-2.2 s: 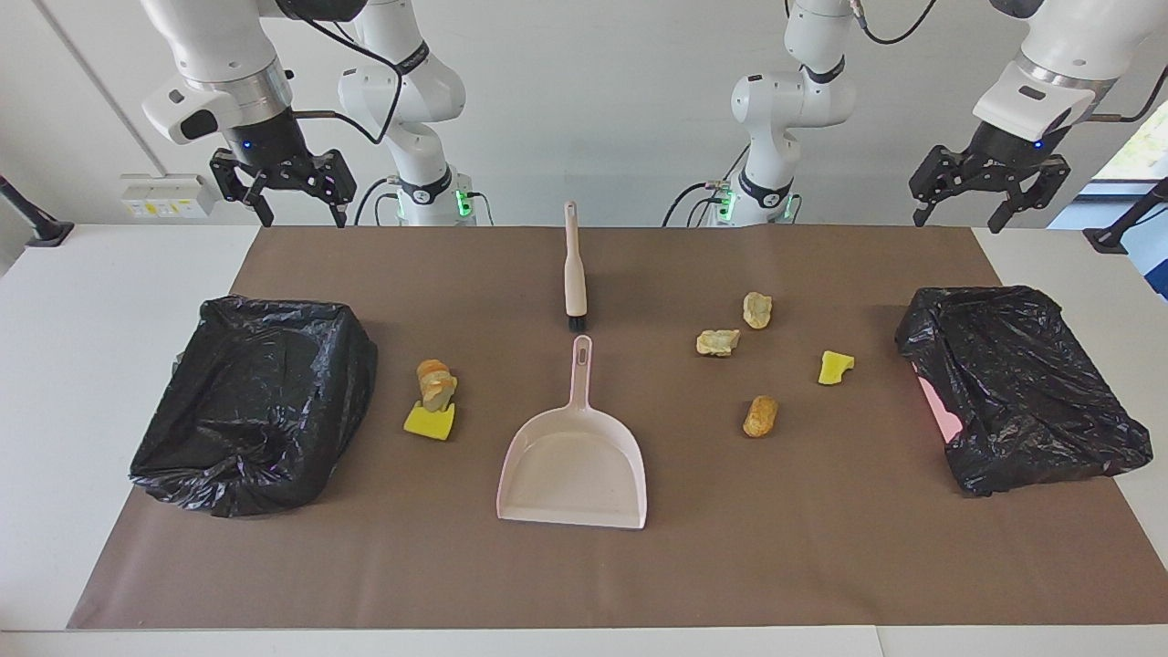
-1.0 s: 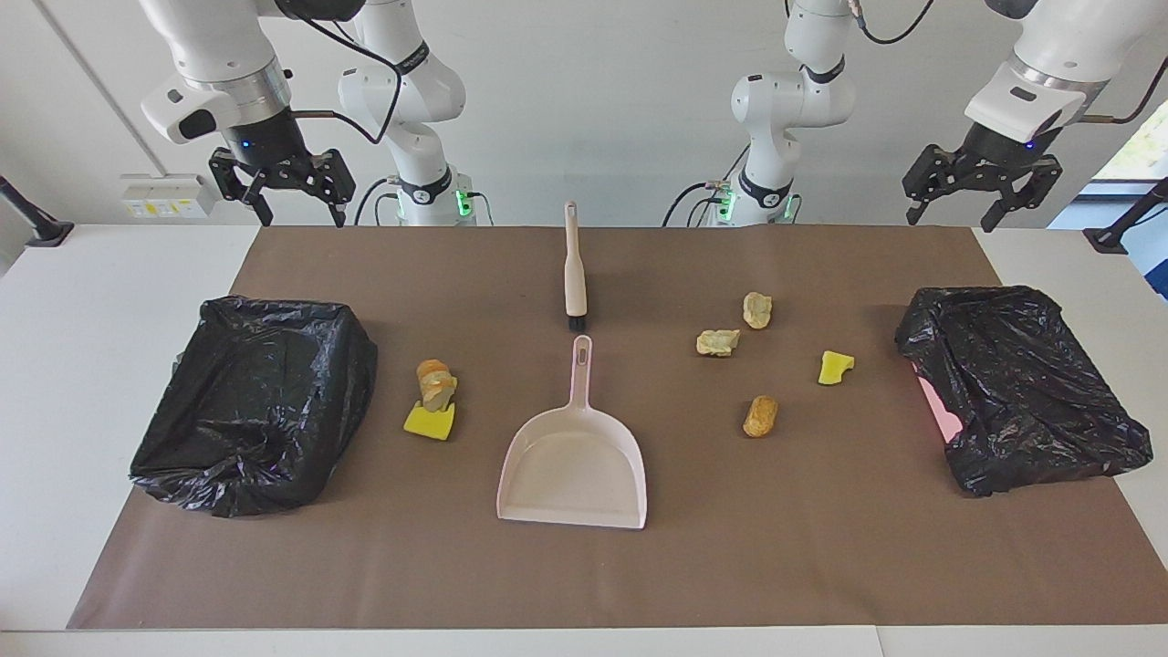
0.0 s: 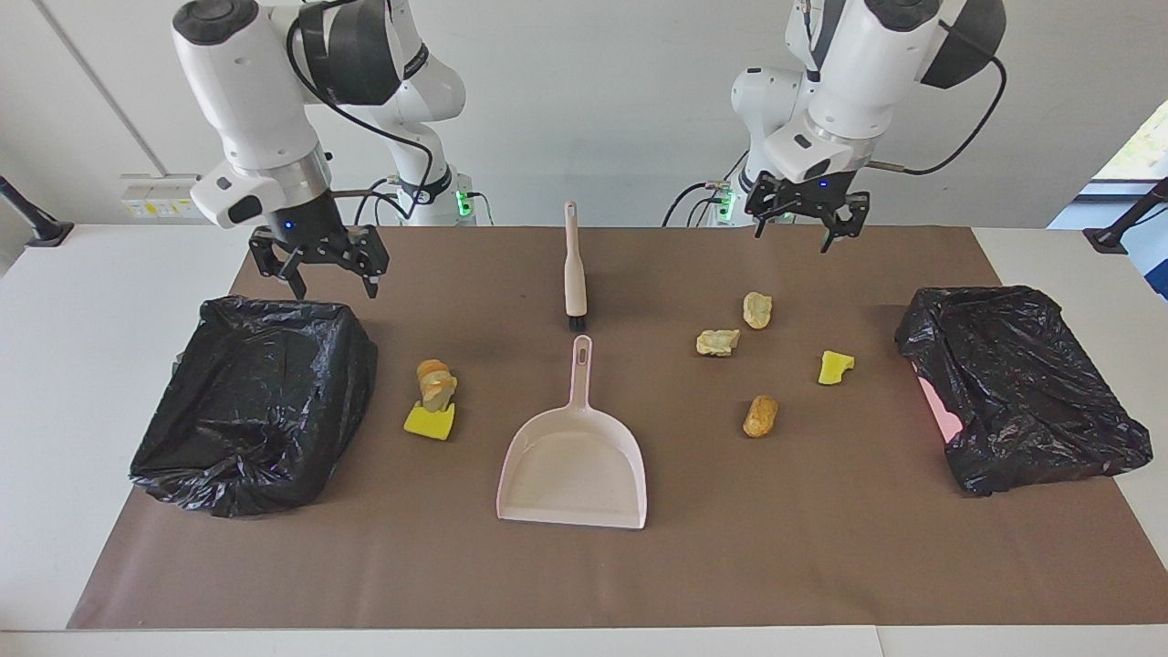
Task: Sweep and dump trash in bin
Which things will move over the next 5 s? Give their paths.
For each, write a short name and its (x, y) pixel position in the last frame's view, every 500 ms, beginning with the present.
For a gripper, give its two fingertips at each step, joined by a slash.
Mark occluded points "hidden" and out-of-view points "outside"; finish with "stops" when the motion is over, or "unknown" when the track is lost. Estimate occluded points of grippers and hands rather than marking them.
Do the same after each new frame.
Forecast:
pink dustpan: (573, 453) (573, 453) (573, 453) (573, 453) (573, 453) (569, 457) (557, 459) (522, 391) (518, 338) (544, 340) (587, 346)
pink hand brush with black bristles: (575, 272) (575, 272) (575, 272) hidden hidden hidden (601, 269) (706, 301) (787, 327) (828, 338) (857, 343)
robot's left gripper: (679, 241)/(733, 253) (598, 237)/(645, 247) (562, 243)/(604, 249) (558, 240)/(595, 246) (558, 233)/(587, 238) (564, 227)/(576, 230) (603, 219)/(615, 220) (690, 247)/(704, 244) (771, 282)/(785, 277) (828, 299)/(841, 294) (813, 291)/(826, 286)
robot's right gripper: (367, 346)/(429, 348) (450, 382)/(504, 388) (522, 378)/(574, 385) (553, 376)/(605, 381) (555, 377)/(605, 380) (566, 383)/(585, 384) (531, 388)/(549, 384) (460, 313)/(477, 303) (439, 301)/(449, 286) (504, 320)/(510, 306) (522, 324)/(528, 310)

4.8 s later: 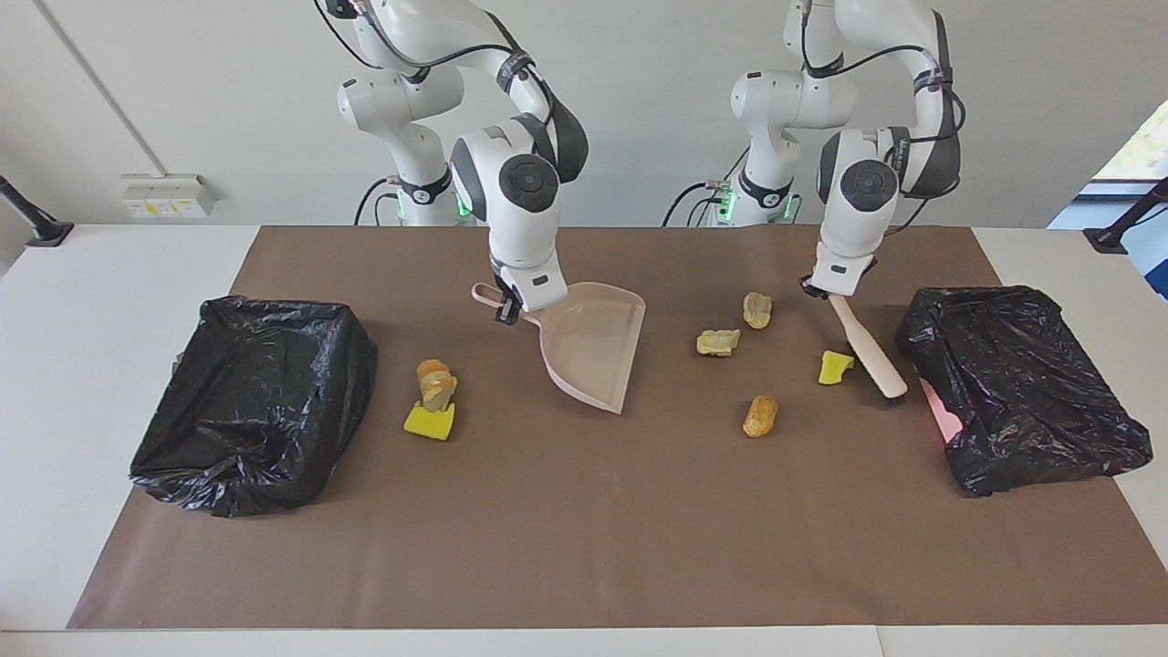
pink dustpan: (582, 343) (597, 350) stops
pink hand brush with black bristles: (865, 345) (842, 340) (770, 331) (761, 327) (777, 293) (767, 271) (756, 299) (734, 318) (700, 322) (656, 309) (675, 318)
pale oblong bread chunk: (717, 341) (717, 341) (717, 341) (717, 341) (717, 341) (717, 341) (712, 344) (690, 354) (650, 358) (610, 360) (591, 361)
pale rounded bread chunk: (757, 310) (757, 310) (756, 310) (756, 310) (756, 308) (756, 308) (746, 325) (721, 346) (677, 352) (631, 345) (609, 341)
small yellow sponge piece: (836, 367) (829, 369) (759, 369) (747, 374) (746, 374) (746, 374) (746, 375) (741, 381) (725, 396) stops
robot's left gripper: (821, 294)/(834, 289) (772, 286)/(785, 282) (735, 281)/(748, 279) (734, 251)/(746, 246) (739, 238)/(749, 229) (713, 240)/(721, 231) (705, 266)/(715, 258) (700, 272)/(713, 271) (668, 263)/(681, 265) (648, 252)/(661, 257) (718, 283)/(732, 286)
robot's right gripper: (514, 320)/(520, 306) (539, 331)/(545, 318) stops

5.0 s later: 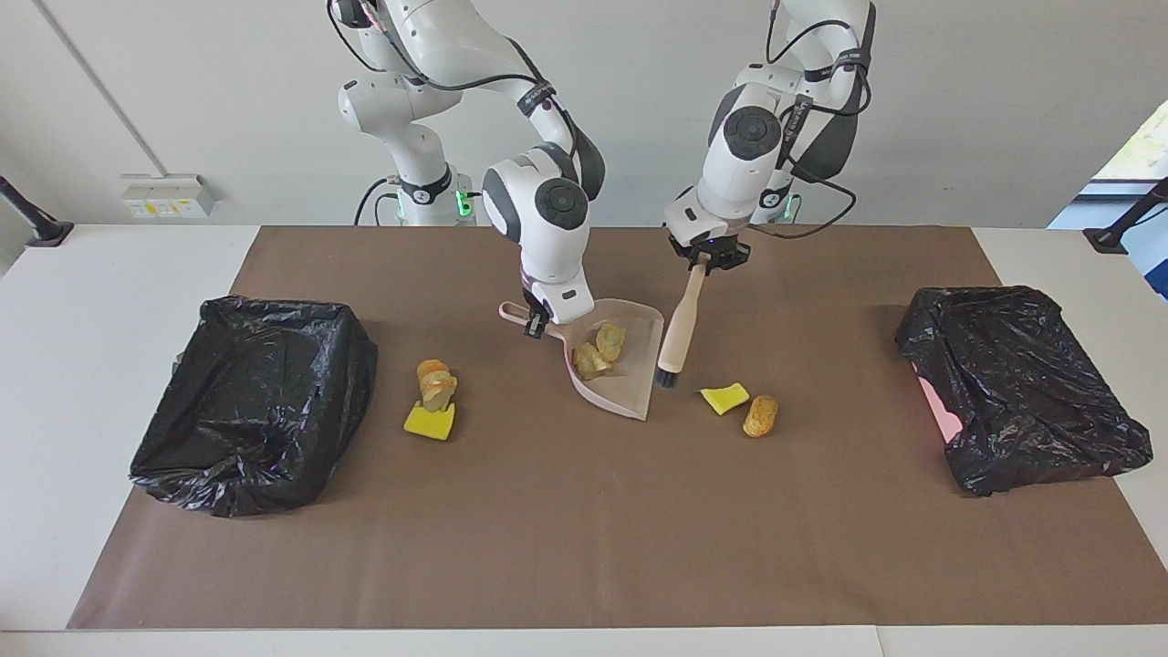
pink dustpan: (604, 354) (604, 354) (604, 354) (604, 354) (604, 354) (604, 354) (600, 353) (550, 340) (422, 324) (276, 326) (207, 332)
pink hand brush with black bristles: (683, 321) (740, 357) (825, 419) (761, 370) (703, 342) (661, 329) (671, 331) (685, 332) (663, 313) (633, 279) (622, 265)
pale oblong bread chunk: (591, 361) (591, 361) (591, 361) (591, 361) (591, 361) (590, 361) (585, 359) (530, 344) (398, 324) (254, 326) (206, 335)
pale rounded bread chunk: (610, 341) (610, 341) (610, 341) (610, 341) (610, 341) (596, 333) (592, 330) (543, 313) (418, 291) (278, 294) (229, 303)
small yellow sponge piece: (725, 396) (725, 396) (725, 396) (700, 384) (643, 357) (613, 344) (608, 342) (559, 328) (433, 309) (292, 311) (245, 319)
golden-brown bread roll: (759, 416) (759, 416) (759, 416) (724, 391) (668, 366) (631, 353) (628, 352) (581, 340) (455, 324) (314, 327) (271, 340)
robot's left gripper: (725, 287)/(739, 291) (814, 344)/(830, 348) (836, 355)/(851, 361) (786, 318)/(799, 324) (701, 286)/(713, 291) (670, 279)/(682, 283) (684, 284)/(697, 284) (682, 284)/(696, 284) (640, 258)/(653, 258) (613, 225)/(625, 225) (605, 223)/(624, 223)
robot's right gripper: (537, 334)/(542, 321) (537, 334)/(542, 321) (537, 334)/(542, 321) (537, 334)/(542, 321) (537, 334)/(542, 321) (537, 334)/(542, 321) (531, 332)/(536, 319) (469, 298)/(477, 285) (335, 282)/(348, 268) (142, 280)/(159, 267) (95, 296)/(109, 281)

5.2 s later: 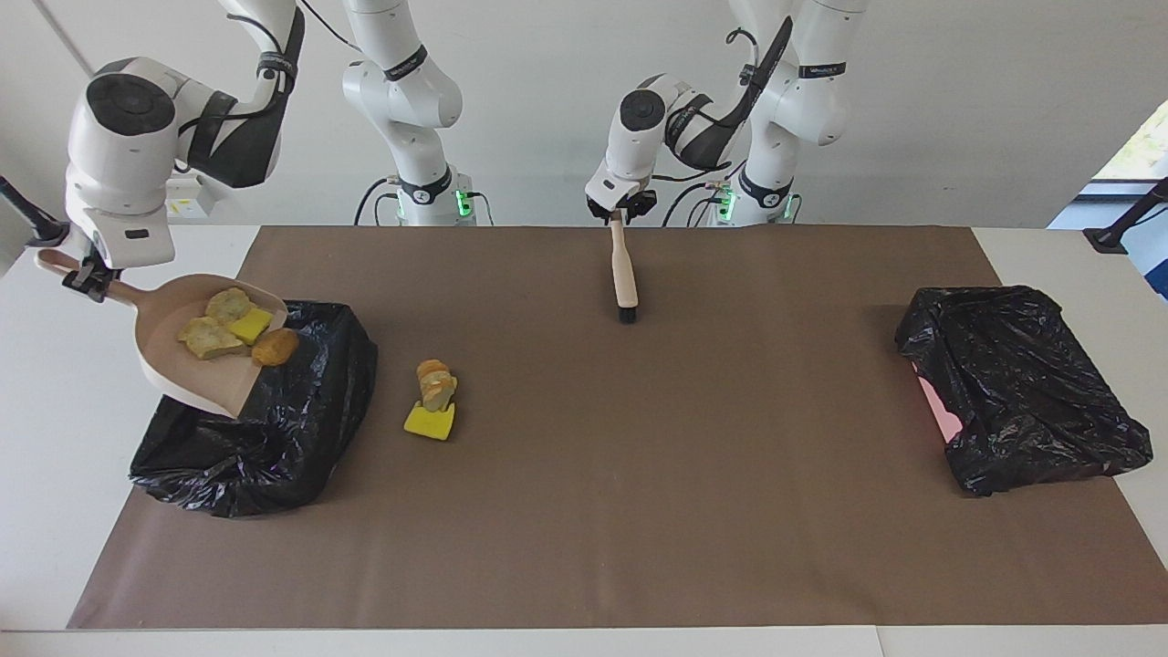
pink dustpan: (197, 336) (160, 330) (189, 319) (294, 362) (421, 413) (525, 443) (611, 464) (644, 465) stops
pale oblong bread chunk: (210, 339) (255, 363) stops
pale rounded bread chunk: (230, 307) (261, 328) hidden (265, 332) stops
small yellow sponge piece: (248, 323) (296, 338) (306, 337) stops
golden-brown bread roll: (276, 347) (296, 373) (299, 378) hidden (299, 378) stops
robot's left gripper: (604, 229)/(635, 227) (627, 267)/(674, 268) (711, 281)/(770, 290) (836, 238)/(908, 251) (889, 205)/(962, 216) (893, 199)/(964, 208) (891, 198)/(963, 208) (894, 196)/(965, 206) (895, 197)/(967, 207) (865, 236)/(938, 248) (766, 319)/(833, 333)
robot's right gripper: (95, 304)/(106, 288) (67, 300)/(75, 283) (37, 222)/(55, 210) (212, 282)/(234, 275) (400, 340)/(420, 337) (536, 364)/(555, 363) (613, 398)/(631, 397) (637, 394)/(655, 394) (614, 366)/(664, 366) (596, 303)/(647, 302) (601, 238)/(646, 234)

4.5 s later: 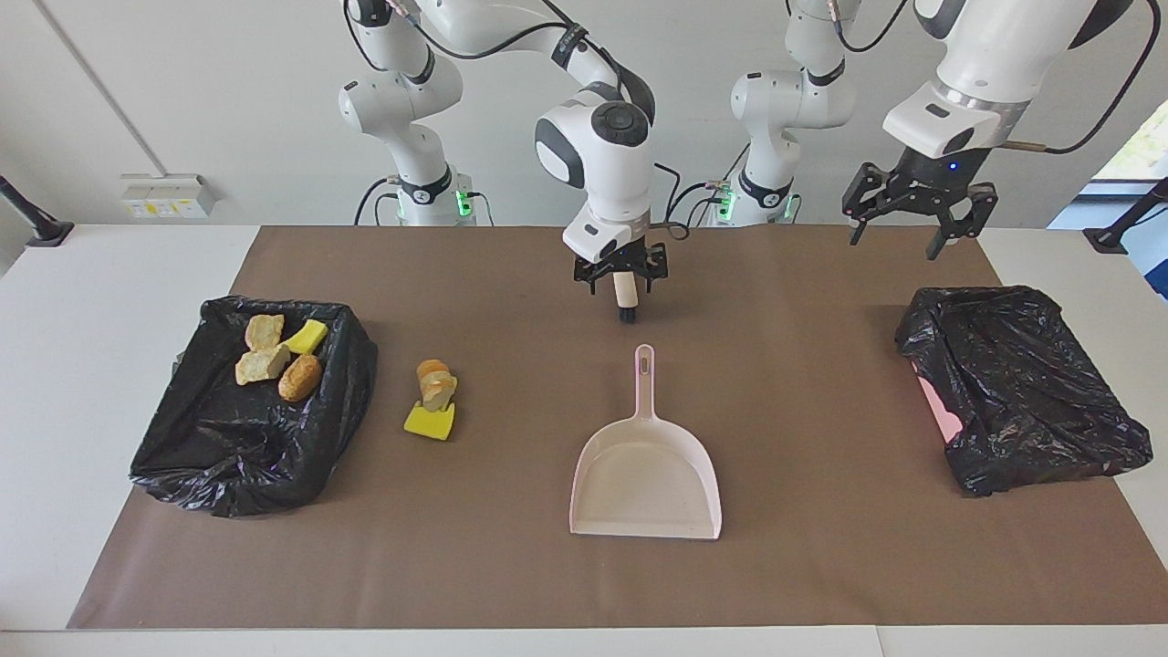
pink dustpan: (646, 465) (646, 465) (646, 465) (646, 465) (646, 465) (641, 468) (638, 471) (642, 457) (637, 434) (623, 408) (622, 395)
pink hand brush with black bristles: (622, 265) (622, 265) (622, 265) (622, 265) (622, 265) (621, 267) (620, 269) (573, 278) (495, 304) (413, 348) (423, 367)
striped croissant piece: (436, 383) (436, 383) (436, 383) (436, 383) (436, 383) (436, 383) (436, 383) (436, 383) (436, 383) (436, 383) (460, 384)
large yellow sponge piece: (429, 422) (429, 422) (429, 422) (429, 422) (429, 422) (429, 422) (429, 422) (429, 422) (429, 422) (429, 422) (456, 421)
robot's left gripper: (859, 241)/(932, 254) (757, 324)/(823, 338) (654, 387)/(713, 398) (624, 402)/(677, 410) (622, 401)/(663, 409) (640, 407)/(658, 411) (676, 404)/(693, 414) (700, 401)/(711, 415) (682, 382)/(688, 396) (676, 367)/(682, 382) (680, 363)/(686, 378)
robot's right gripper: (596, 297)/(646, 295) (601, 237)/(646, 232) (594, 229)/(635, 224) (594, 219)/(632, 213) (598, 225)/(633, 219) (604, 229)/(623, 226) (598, 236)/(610, 234) (538, 235)/(551, 234) (440, 280)/(454, 281) (379, 306)/(393, 306) (417, 316)/(431, 315)

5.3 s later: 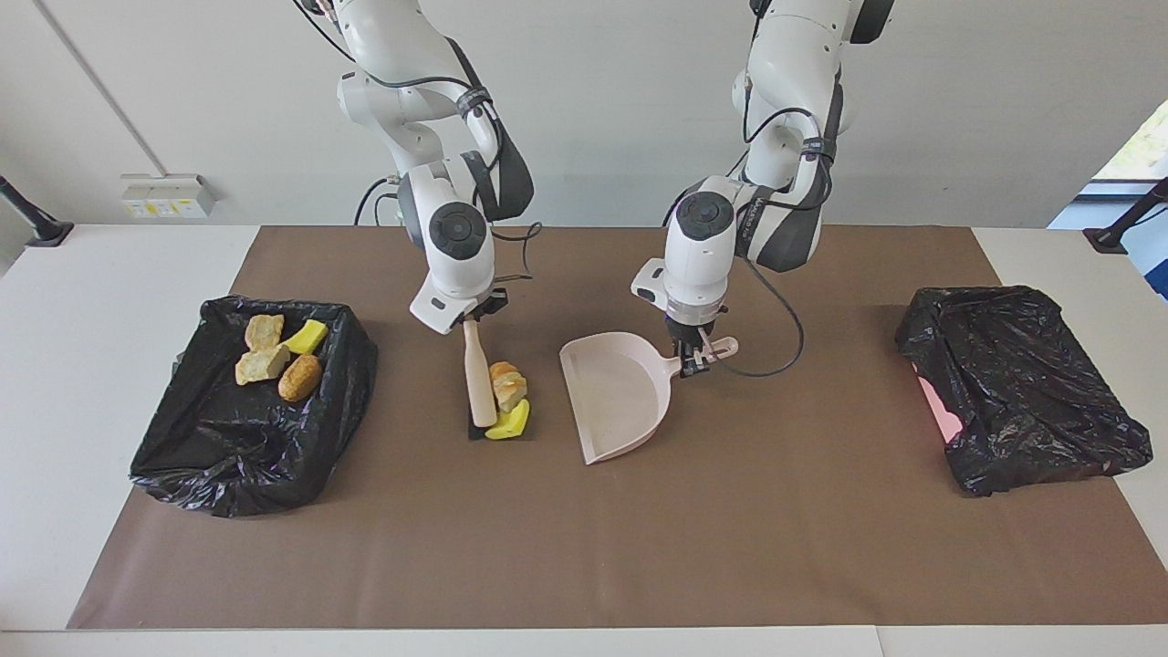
pink dustpan: (624, 392) (628, 392) (633, 398) (633, 398) (785, 382) (900, 359) (1013, 335) (1089, 316) (1091, 314) (1111, 301) (1126, 288)
pink hand brush with black bristles: (478, 374) (579, 361) (586, 356) (582, 352) (595, 285) (582, 279) stops
striped croissant piece: (507, 385) (618, 376) (651, 376) (653, 376) (814, 358) (927, 330) (1033, 303) (1091, 288) (1069, 297) (1005, 344) (991, 363)
large yellow sponge piece: (509, 420) (619, 420) (635, 422) (637, 422) (794, 411) (922, 386) (1046, 358) (1120, 339) (1104, 341) (1051, 362) (1053, 360)
yellow and green sponge piece: (506, 389) (614, 380) (640, 381) (641, 381) (792, 367) (906, 342) (1016, 318) (1077, 304) (1057, 309) (1000, 334) (1004, 330)
robot's left gripper: (681, 362)/(687, 377) (683, 363)/(689, 377) (691, 367)/(697, 381) (720, 376)/(726, 391) (845, 354)/(854, 370) (1016, 303)/(1035, 318) (1107, 266)/(1130, 277) outside (1166, 249)/outside outside outside
robot's right gripper: (476, 319)/(489, 317) (558, 305)/(571, 302) (568, 295)/(582, 292) (555, 251)/(569, 250) (589, 235)/(601, 236) (579, 235)/(590, 235) (578, 236)/(590, 236) (566, 248)/(606, 248) (531, 287)/(580, 288) (474, 303)/(529, 305) (396, 280)/(457, 284)

